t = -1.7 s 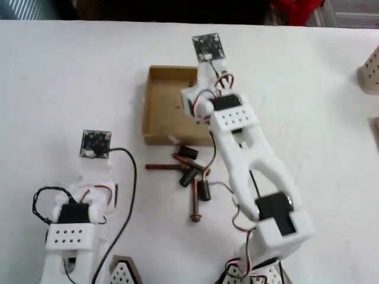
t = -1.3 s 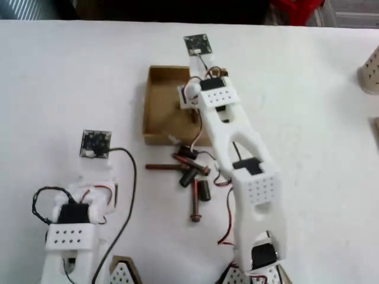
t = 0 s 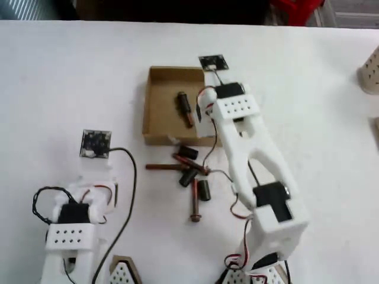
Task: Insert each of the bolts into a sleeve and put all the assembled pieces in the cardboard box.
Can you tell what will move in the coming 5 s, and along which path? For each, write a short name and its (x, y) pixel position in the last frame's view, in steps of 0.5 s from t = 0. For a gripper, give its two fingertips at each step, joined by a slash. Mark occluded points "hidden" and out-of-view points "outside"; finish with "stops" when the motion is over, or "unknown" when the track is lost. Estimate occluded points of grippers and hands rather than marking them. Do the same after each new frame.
left gripper: (99, 173)/(107, 173) (99, 173)/(107, 173) (99, 173)/(107, 173) (99, 173)/(107, 173) (99, 173)/(107, 173) (99, 173)/(107, 173) (101, 172)/(108, 173) (111, 173)/(118, 175) (151, 181)/(158, 185) (179, 187)/(189, 195) (186, 190)/(202, 200)
right gripper: (201, 121)/(220, 117) (200, 158)/(219, 152) (198, 183)/(216, 176) (195, 189)/(213, 182) (195, 192)/(212, 186) (198, 192)/(210, 187) (222, 191)/(233, 188) (265, 189)/(276, 189) (271, 190)/(282, 191) stops

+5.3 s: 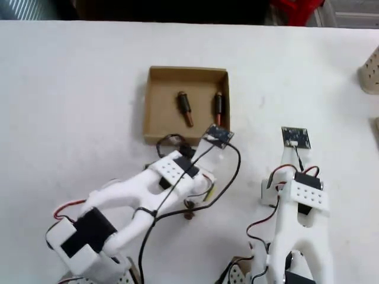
rusty bolt: (191, 199) (191, 198) (141, 166) (85, 167) (73, 167) hidden hidden hidden (86, 131) (86, 131) hidden
left gripper: (187, 192)/(204, 200) (189, 193)/(197, 198) (137, 158)/(145, 160) (78, 164)/(85, 160) (65, 166)/(70, 160) (68, 177)/(74, 179) (72, 181)/(79, 184) (83, 155)/(90, 159) (87, 132)/(93, 137) (86, 125)/(96, 135) (78, 124)/(94, 140)

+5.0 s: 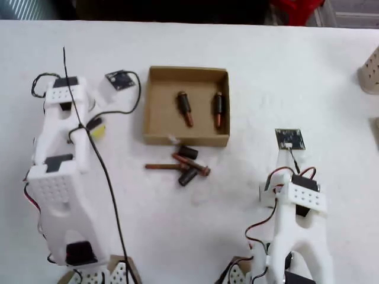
rusty bolt: hidden (85, 133) hidden hidden (111, 135) hidden hidden hidden hidden (97, 101) (110, 100)
black sleeve: hidden hidden hidden hidden hidden hidden (174, 161) (155, 139) (153, 138) (144, 149) (144, 149)
left gripper: (78, 124)/(94, 140) (79, 123)/(95, 140) (82, 128)/(91, 134) (94, 128)/(102, 131) (107, 129)/(114, 129) (106, 125)/(114, 124) (103, 116)/(111, 115) (97, 112)/(105, 111) (97, 110)/(105, 109) (92, 98)/(100, 96) (105, 97)/(113, 97)
right gripper: (271, 193)/(281, 194) (271, 193)/(281, 194) (271, 193)/(281, 194) (271, 193)/(281, 194) (271, 193)/(281, 194) (229, 185)/(240, 182) (169, 163)/(178, 157) (149, 140)/(160, 133) (147, 140)/(159, 133) (139, 150)/(149, 143) (139, 150)/(149, 143)

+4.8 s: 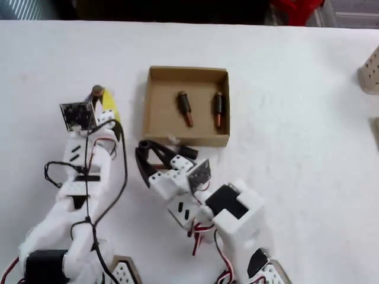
rusty bolt: (99, 98) (125, 105) (136, 120) (137, 125) (137, 144) (138, 148) (139, 152) hidden hidden (153, 150) (178, 127)
black sleeve: (144, 149) (144, 149) hidden hidden hidden hidden (138, 155) hidden hidden (152, 151) (177, 127)
left gripper: (94, 94)/(102, 93) (120, 102)/(129, 102) (131, 116)/(140, 117) (133, 121)/(142, 122) (133, 141)/(142, 141) (131, 144)/(156, 150) (129, 146)/(166, 159) (116, 139)/(157, 144) (106, 133)/(135, 131) (102, 143)/(109, 143) (93, 164)/(102, 164)
right gripper: (139, 150)/(149, 143) (139, 150)/(149, 143) (140, 150)/(150, 144) (140, 150)/(150, 144) (135, 156)/(144, 149) (134, 157)/(144, 151) (133, 159)/(143, 152) (134, 159)/(144, 152) (135, 160)/(145, 154) (147, 153)/(158, 146) (172, 129)/(183, 125)

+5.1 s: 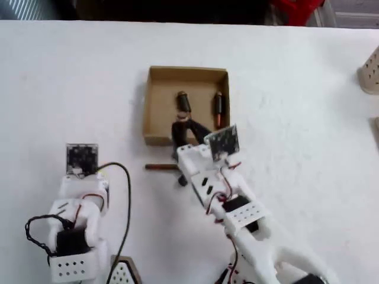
rusty bolt: (183, 122) (194, 107) (203, 103) (195, 108) (194, 108) (192, 109) hidden hidden (192, 109) stops
black sleeve: (182, 122) hidden hidden hidden (193, 103) (191, 104) hidden hidden (191, 104) stops
black sleeve: (188, 177) (188, 177) (188, 177) (188, 177) (188, 177) (188, 177) (188, 177) (188, 177) (189, 178) (191, 179) (194, 189)
right gripper: (177, 124)/(188, 121) (188, 106)/(199, 102) (197, 100)/(207, 97) (188, 103)/(200, 101) (197, 101)/(215, 96) (210, 115)/(226, 112) (194, 141)/(210, 136) (177, 167)/(195, 159) (179, 183)/(196, 174) (185, 184)/(196, 177) (187, 191)/(199, 185)

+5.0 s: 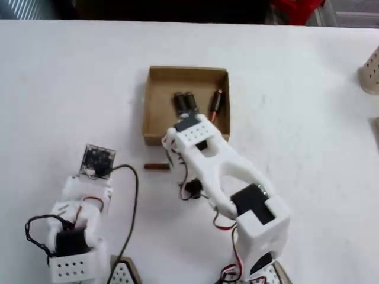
rusty bolt: (165, 166) (165, 166) (165, 166) (165, 166) (165, 166) (165, 166) (165, 166) hidden (155, 178) (143, 169) (136, 164)
black sleeve: (194, 189) (240, 177) (252, 179) (255, 178) stops
left gripper: (96, 169)/(104, 171) (96, 169)/(104, 171) (99, 168)/(107, 170) (114, 159)/(122, 163) (142, 161)/(150, 172) (163, 164)/(172, 181) (165, 162)/(170, 174) (161, 171)/(166, 177) (151, 177)/(157, 182) (139, 169)/(146, 172) (132, 164)/(139, 167)
right gripper: (187, 191)/(199, 185) (234, 176)/(245, 175) (246, 180)/(258, 180) (249, 179)/(261, 180) stops

